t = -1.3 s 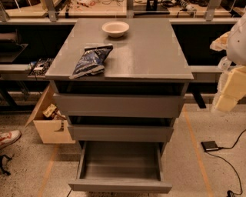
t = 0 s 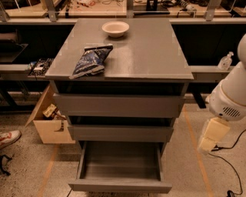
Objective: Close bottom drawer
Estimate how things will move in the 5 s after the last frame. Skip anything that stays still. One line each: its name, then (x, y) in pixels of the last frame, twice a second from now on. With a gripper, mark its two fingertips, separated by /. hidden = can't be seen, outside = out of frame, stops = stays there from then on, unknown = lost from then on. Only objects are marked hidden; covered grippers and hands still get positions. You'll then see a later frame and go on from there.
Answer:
robot gripper with yellow fingers: (204, 153)/(199, 149) (200, 164)/(196, 159) (197, 174)/(193, 170) (194, 181)/(191, 177) outside outside outside outside outside outside outside

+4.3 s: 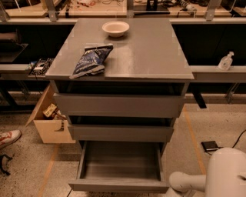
gray drawer: (121, 165) (121, 165) (121, 165) (121, 165) (121, 165) (121, 161) (121, 157) (121, 154) (121, 154) (121, 147) (122, 143)
robot gripper with yellow fingers: outside outside outside outside outside outside (126, 185)/(125, 182) (122, 180)/(121, 177) (121, 180)/(120, 177) (119, 174)/(118, 171) (117, 167)/(117, 165)

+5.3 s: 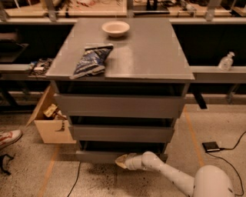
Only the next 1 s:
gray drawer: (122, 140) (121, 137) (121, 135)
robot gripper with yellow fingers: (116, 163)/(116, 160) (114, 161)/(114, 158) (110, 154)/(110, 152)

